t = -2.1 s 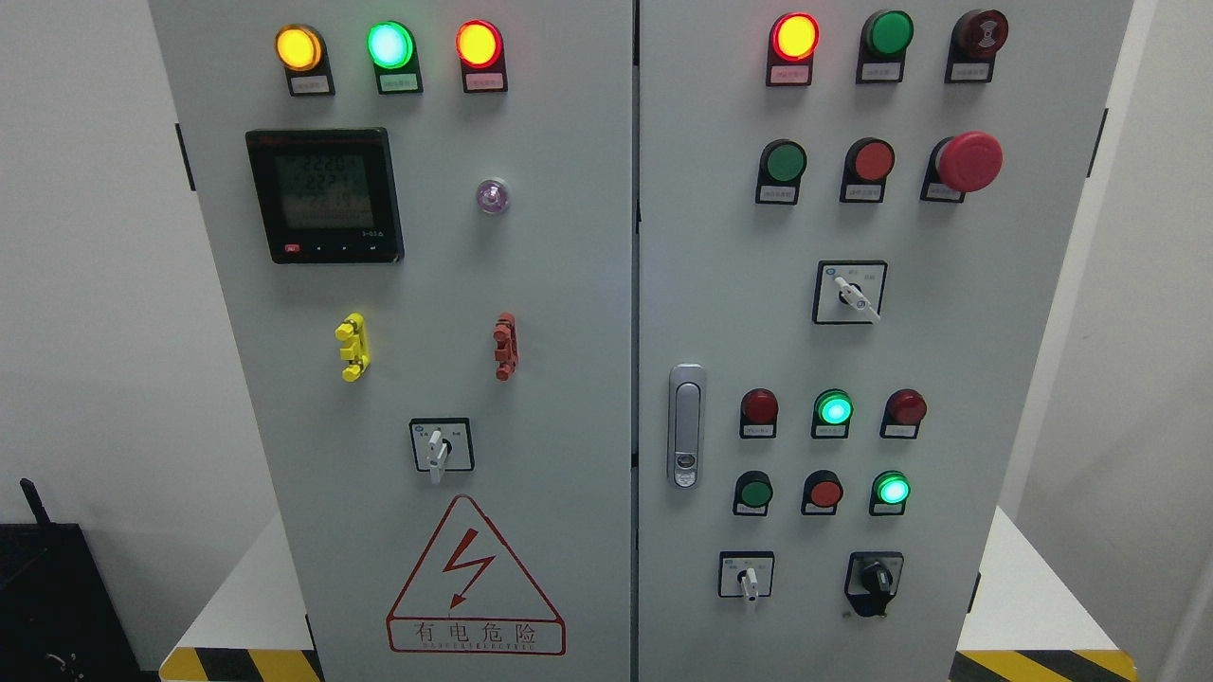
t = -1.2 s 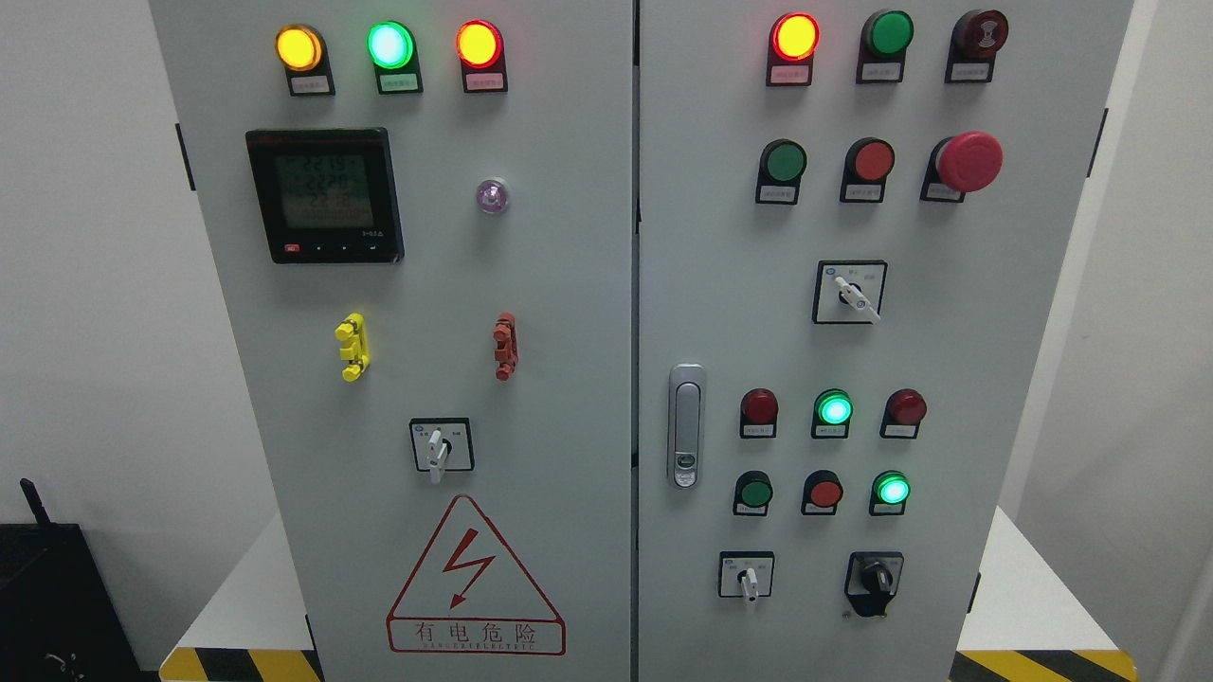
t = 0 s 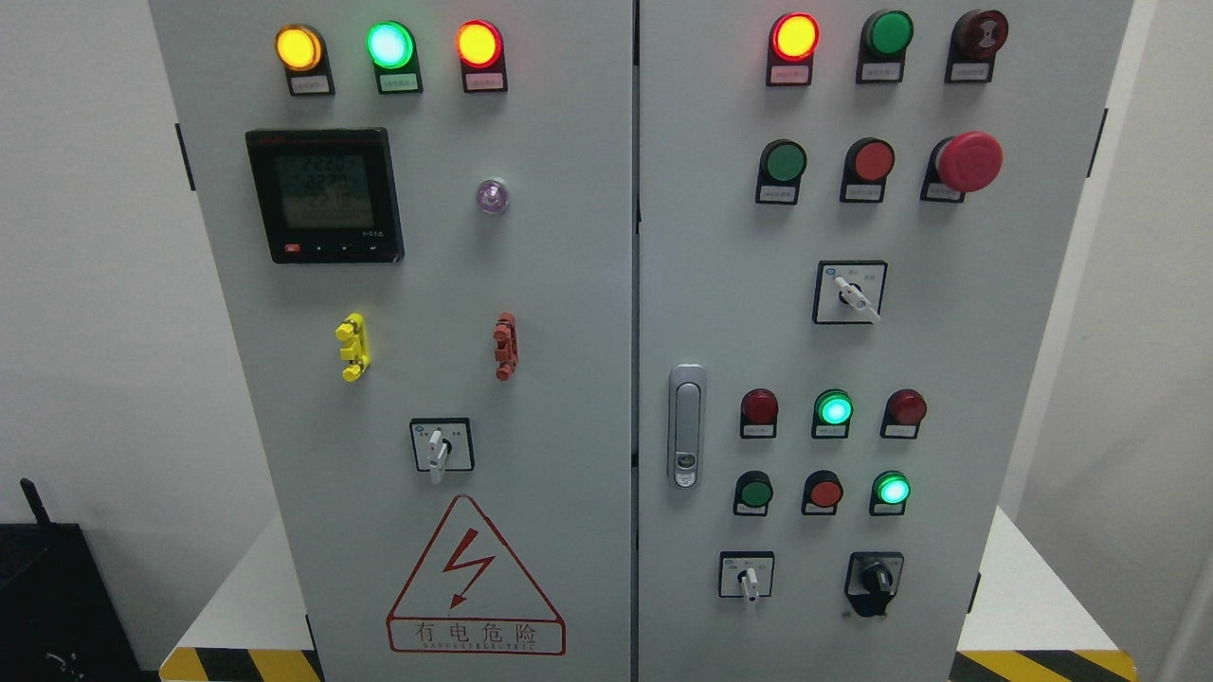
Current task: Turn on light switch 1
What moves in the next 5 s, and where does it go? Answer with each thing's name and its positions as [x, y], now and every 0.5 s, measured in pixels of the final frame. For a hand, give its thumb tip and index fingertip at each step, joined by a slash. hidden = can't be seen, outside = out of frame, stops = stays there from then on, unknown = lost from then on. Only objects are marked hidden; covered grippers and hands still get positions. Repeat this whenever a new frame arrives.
grey robot hand: outside outside outside [390, 652]/[362, 642] [410, 608]/[380, 601] [427, 565]/[395, 561] [435, 524]/[401, 521] [438, 501]/[405, 502] [440, 484]/[408, 487] [442, 469]/[412, 475] [445, 464]/[416, 471]

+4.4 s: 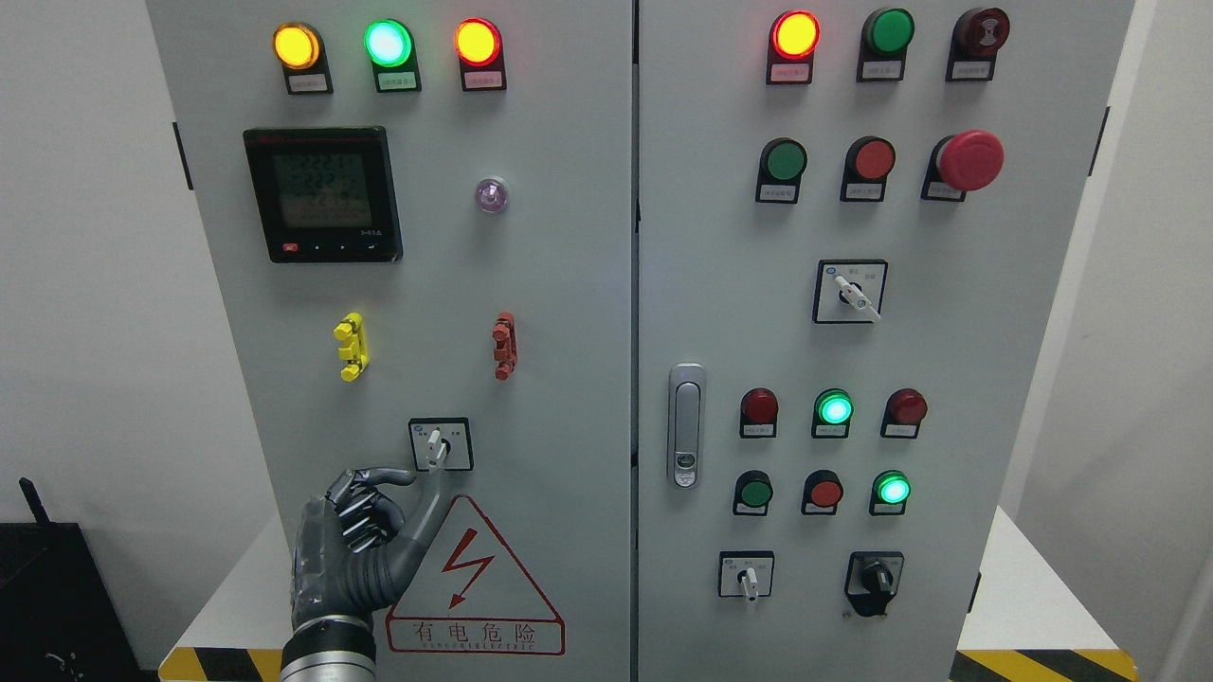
grey robot hand: [442, 470]/[411, 475] [444, 465]/[416, 472] [447, 459]/[420, 469] [449, 455]/[425, 466] [451, 453]/[428, 466] [451, 451]/[428, 466] stops

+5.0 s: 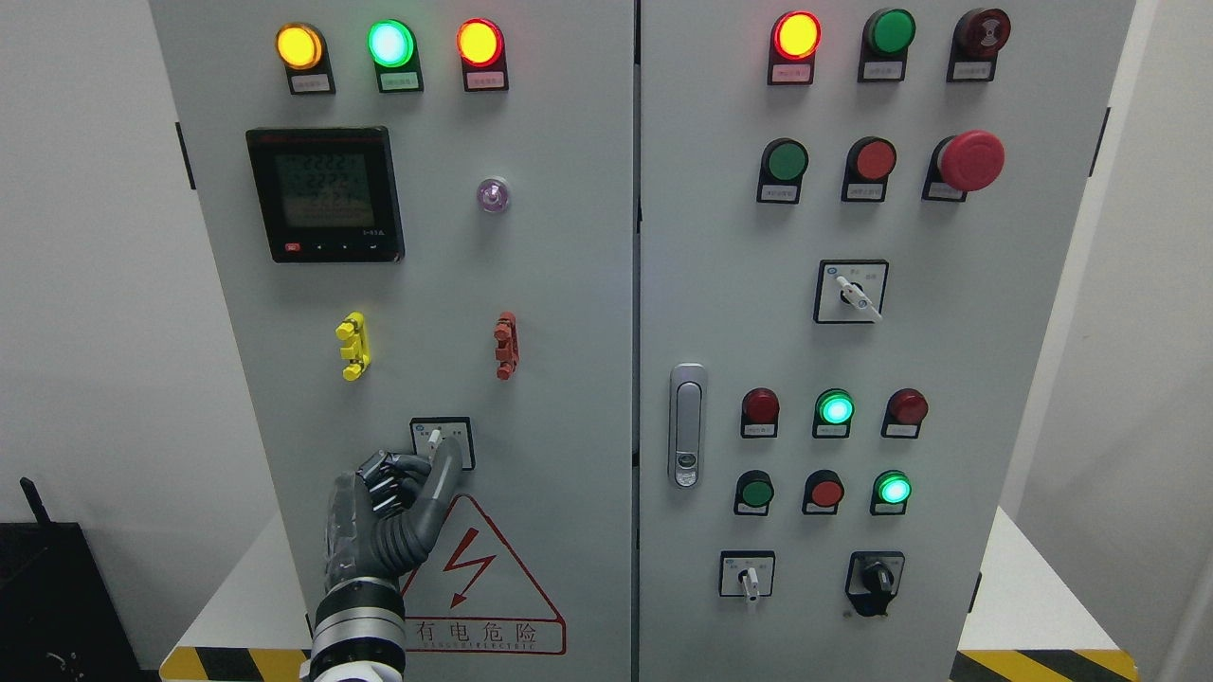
grey robot hand: [451, 441]/[430, 464] [450, 440]/[430, 464] [449, 439]/[430, 464] [443, 439]/[426, 460] [440, 438]/[423, 460] [451, 430]/[425, 460] [456, 436]/[427, 466] [447, 489]/[424, 503] [426, 680]/[402, 652] outside outside

